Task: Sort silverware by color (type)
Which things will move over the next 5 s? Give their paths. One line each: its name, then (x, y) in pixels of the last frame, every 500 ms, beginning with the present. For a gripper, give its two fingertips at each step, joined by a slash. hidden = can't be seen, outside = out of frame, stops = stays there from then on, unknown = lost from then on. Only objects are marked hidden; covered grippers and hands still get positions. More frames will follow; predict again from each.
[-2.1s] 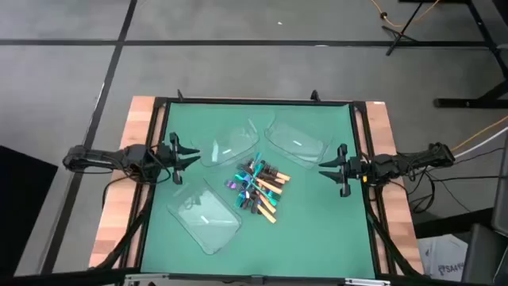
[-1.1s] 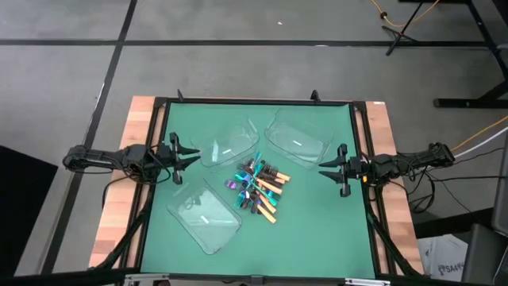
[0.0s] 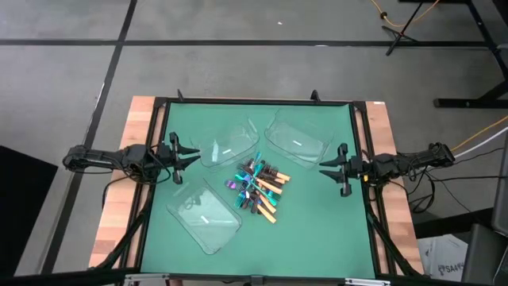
robot's right gripper: (320, 171)/(320, 165) (326, 160)/(326, 151) (324, 158)/(324, 147) (281, 168)/(284, 156) (260, 182)/(263, 170) (265, 188)/(267, 178) (267, 191)/(269, 181) (267, 191)/(269, 181) (267, 190)/(269, 184) (268, 189)/(268, 186) (271, 185)/(271, 183)

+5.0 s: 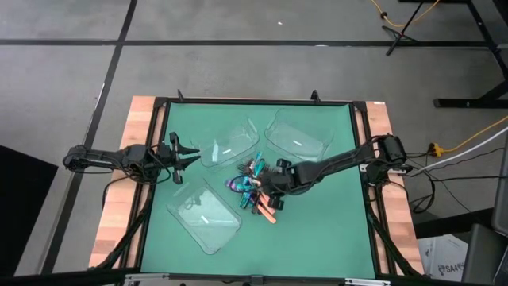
wooden-handled fork: (263, 184) (266, 174) (274, 160) (288, 144) (307, 132) (305, 137) (300, 143) (299, 144) stops
robot's right gripper: (271, 185)/(271, 183) (272, 177)/(273, 174) (283, 161)/(283, 159) (296, 146)/(297, 144) (317, 133)/(319, 131) (303, 142)/(304, 140) (304, 144)/(305, 142) (304, 149)/(305, 147) stops

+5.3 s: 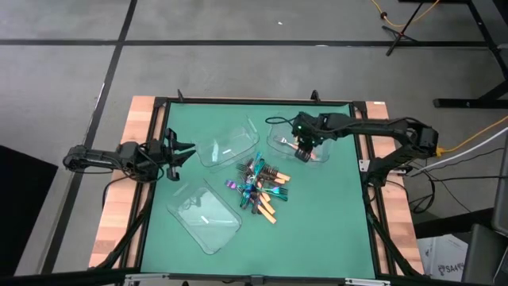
robot's right gripper: (300, 146)/(302, 141) (289, 146)/(292, 140) (279, 172)/(281, 165) (267, 191)/(268, 184) (262, 197)/(262, 191) (262, 198)/(262, 192) (265, 194)/(266, 187) stops

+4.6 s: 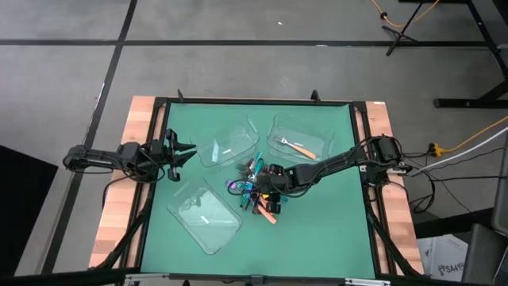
iridescent blue fork: (264, 191) (264, 191) (263, 191) (263, 190) (260, 185) (254, 176) (241, 164) (228, 156) (224, 154) stops
robot's left gripper: (196, 147)/(197, 152) (196, 147)/(197, 152) (196, 147)/(197, 152) (196, 147)/(197, 152) (196, 147)/(197, 152) (197, 147)/(197, 152) (197, 149)/(197, 154) (197, 151)/(197, 156) (201, 151)/(201, 156) (209, 151)/(208, 156) (216, 150)/(216, 156)
robot's right gripper: (263, 195)/(264, 188) (264, 193)/(264, 190) (264, 192)/(264, 192) (265, 191)/(265, 191) (259, 184)/(259, 184) (251, 172)/(251, 172) (235, 162)/(235, 162) (225, 156)/(225, 156) stops

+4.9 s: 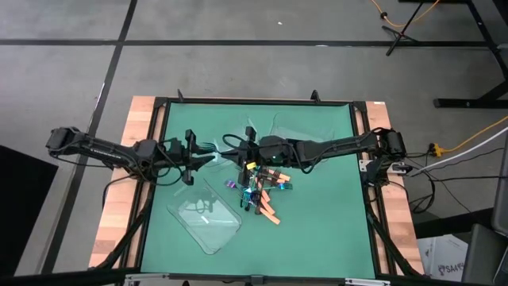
iridescent blue fork: (224, 153) (223, 154) (222, 154) (219, 156) (219, 154) (220, 153) (220, 151) (221, 150) (230, 137) (230, 138) (227, 143)
robot's left gripper: (216, 151)/(216, 156) (215, 149)/(215, 154) (219, 152)/(219, 157) (218, 150)/(218, 156) (218, 150)/(218, 156) (218, 151)/(218, 153) (218, 150)/(218, 150) (223, 146)/(223, 146) (235, 125)/(236, 126) (238, 133)/(238, 134) (233, 139)/(233, 139)
robot's right gripper: (223, 154)/(223, 154) (223, 155)/(223, 155) (221, 154)/(221, 154) (220, 156)/(220, 156) (219, 156)/(219, 156) (219, 156)/(219, 156) (219, 157)/(219, 154) (248, 160)/(249, 151) (271, 165)/(272, 157) stops

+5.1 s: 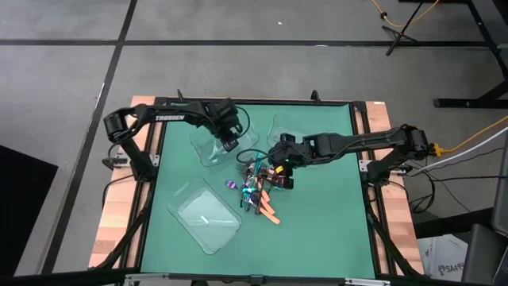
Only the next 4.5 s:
robot's left gripper: (233, 140)/(233, 141) (231, 141)/(231, 142) (232, 139)/(232, 140) (231, 138)/(233, 141) (233, 138)/(235, 141) (239, 152)/(241, 155) (245, 165)/(247, 169) (245, 158)/(247, 161) (255, 176)/(256, 179) (252, 188)/(254, 192)
robot's right gripper: (272, 168)/(272, 160) (270, 168)/(271, 160) (270, 168)/(271, 160) (270, 168)/(271, 160) (270, 168)/(271, 160) (275, 174)/(275, 166) (281, 185)/(280, 176) stops

